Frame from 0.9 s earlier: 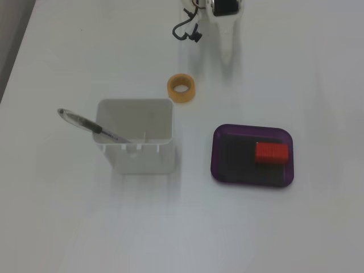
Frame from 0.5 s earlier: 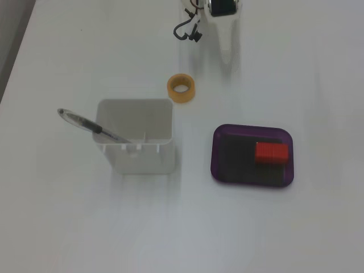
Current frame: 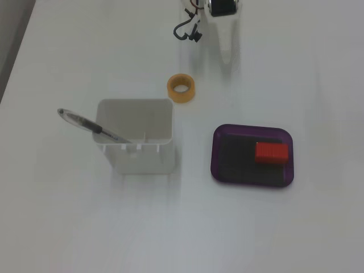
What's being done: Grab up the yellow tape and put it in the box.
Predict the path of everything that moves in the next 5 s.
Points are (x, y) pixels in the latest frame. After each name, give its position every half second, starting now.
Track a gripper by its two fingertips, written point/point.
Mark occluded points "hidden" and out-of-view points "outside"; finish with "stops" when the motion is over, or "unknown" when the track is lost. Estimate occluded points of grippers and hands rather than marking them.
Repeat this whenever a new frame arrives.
yellow tape roll: (181, 88) (181, 88) (182, 89) (183, 89) (184, 89) (217, 78) (249, 67) (254, 122) (230, 140) (235, 157) (236, 163)
gripper: (224, 64)/(224, 64) (191, 57)/(190, 57) (191, 57)/(187, 65) (192, 68)/(188, 80) (191, 74)/(189, 85) (194, 66)/(194, 66) (247, 67)/(247, 67) (253, 116)/(253, 116) (231, 133)/(231, 133) (232, 133)/(232, 134) (231, 119)/(232, 124)

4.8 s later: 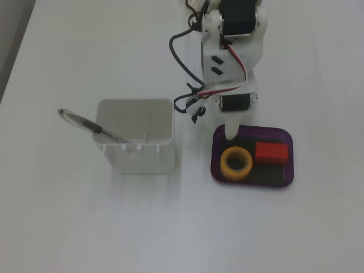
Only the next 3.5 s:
gripper: (231, 129)/(232, 133) (233, 80)/(234, 85) (226, 32)/(228, 37) (221, 63)/(222, 65) (219, 67)/(220, 69) (219, 64)/(219, 64) stops

